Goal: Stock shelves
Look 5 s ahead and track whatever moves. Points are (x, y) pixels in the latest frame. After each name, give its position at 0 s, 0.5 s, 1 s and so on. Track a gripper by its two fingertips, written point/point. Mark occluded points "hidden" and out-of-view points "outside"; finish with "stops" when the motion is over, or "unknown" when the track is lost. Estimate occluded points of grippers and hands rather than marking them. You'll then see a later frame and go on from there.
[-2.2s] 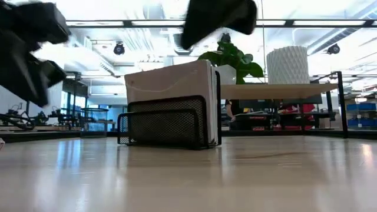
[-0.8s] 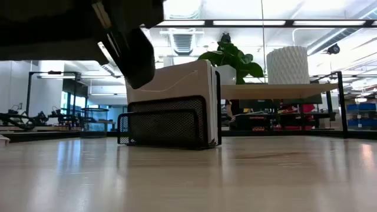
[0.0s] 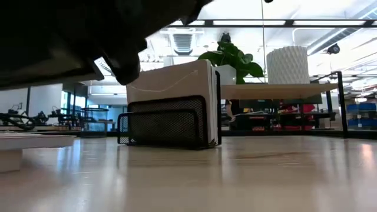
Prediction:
right gripper: outside outside (8, 164)/(24, 115) (41, 157)/(41, 112) (49, 160)/(59, 115) (50, 160)/(60, 115) (49, 159)/(56, 119) (48, 158)/(52, 124) (43, 159)/(47, 129) (34, 161)/(40, 134) (41, 151)/(50, 126)

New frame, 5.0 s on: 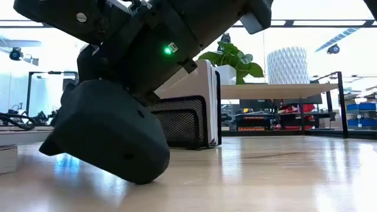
pink spiral notebook: (29, 137) (37, 134) (73, 112) (111, 121) (137, 154) (136, 154) (135, 154) (134, 152) (135, 151) (138, 149) (140, 147)
left gripper: outside outside outside outside (28, 114)/(38, 93) (68, 140)/(73, 136) (78, 148)/(84, 144) stops
right gripper: (41, 151)/(50, 126) (50, 152)/(47, 127) (89, 76)/(85, 61) (118, 37)/(114, 29) (166, 83)/(163, 76) (223, 150)/(220, 142) (216, 170)/(211, 156) (201, 169)/(199, 145) (189, 167)/(200, 144) (185, 159)/(211, 140) (180, 155)/(219, 138)

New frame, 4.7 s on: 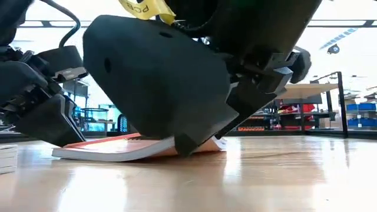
right gripper: (183, 155)/(217, 138) (178, 154)/(220, 138) (183, 157)/(215, 136) (187, 158)/(207, 136) (183, 159)/(212, 137) (179, 161)/(217, 139) (181, 162)/(214, 140) (187, 162)/(202, 139) (186, 162)/(200, 141) (199, 161)/(203, 143) (200, 159)/(205, 144)

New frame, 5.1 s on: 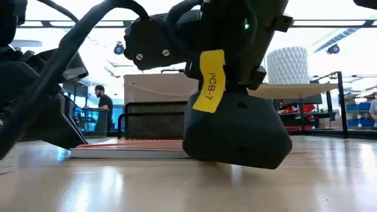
pink spiral notebook: (147, 149) (142, 143) (137, 137) (127, 130) (130, 141) (135, 150) (146, 150) (151, 151) (131, 152) (120, 150) (113, 148)
left gripper: (82, 151)/(89, 145) (71, 143)/(79, 136) (59, 135)/(69, 126) (34, 130)/(45, 123) (25, 133)/(48, 125) (42, 149)/(71, 137) (66, 158)/(87, 146) (75, 158)/(90, 147) (59, 142)/(75, 136) (41, 140)/(79, 134) (25, 142)/(90, 136)
right gripper: (200, 159)/(205, 144) (195, 150)/(203, 137) (190, 141)/(201, 130) (184, 124)/(193, 114) (180, 104)/(188, 94) (210, 114)/(217, 106) (238, 148)/(242, 140) (220, 157)/(226, 148) (235, 157)/(240, 147) (220, 154)/(225, 143) (195, 151)/(199, 138)

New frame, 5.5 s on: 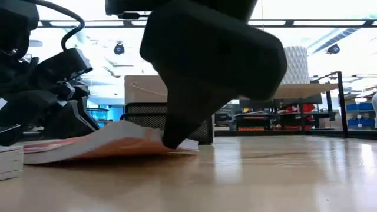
pink spiral notebook: (106, 145) (100, 149) (94, 153) (94, 150) (98, 141) (115, 105) (118, 84) (122, 64) (144, 65) (151, 68) (154, 93)
left gripper: (9, 145)/(101, 138) (10, 145)/(102, 140) (11, 145)/(103, 142) (12, 145)/(103, 142) (14, 144)/(101, 141) (44, 131)/(82, 125) (58, 129)/(83, 125) (73, 128)/(84, 124) (76, 127)/(84, 124) stops
right gripper: (170, 147)/(174, 132) (148, 159)/(154, 136) (126, 171)/(134, 140) (121, 171)/(128, 140) (125, 159)/(130, 136) (125, 109)/(133, 97) (133, 80)/(141, 70) (142, 51)/(150, 42) (157, 49)/(164, 42) (159, 50)/(167, 42) (161, 78)/(169, 70)

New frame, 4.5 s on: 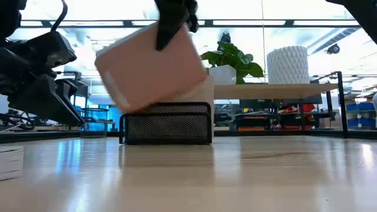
pink spiral notebook: (151, 68) (154, 93) (158, 98) (161, 104) (165, 109) stops
dark paperback book: (9, 163) (9, 163) (9, 163) (9, 163) (9, 163) (9, 163) (9, 163) (9, 163) (27, 166) (70, 165) (92, 162)
left gripper: (77, 126)/(84, 123) (77, 126)/(84, 123) (79, 121)/(86, 117) (82, 115)/(87, 111) (84, 110)/(89, 105) outside outside outside outside (62, 143)/(71, 138) (63, 143)/(72, 138)
right gripper: (159, 50)/(167, 42) (161, 78)/(169, 70) (167, 84)/(175, 76) (173, 89)/(180, 82) (179, 95)/(186, 88) (184, 76)/(192, 71) (183, 48)/(183, 41) (177, 16)/(180, 10) outside (224, 41)/(229, 35) (216, 62)/(216, 55)

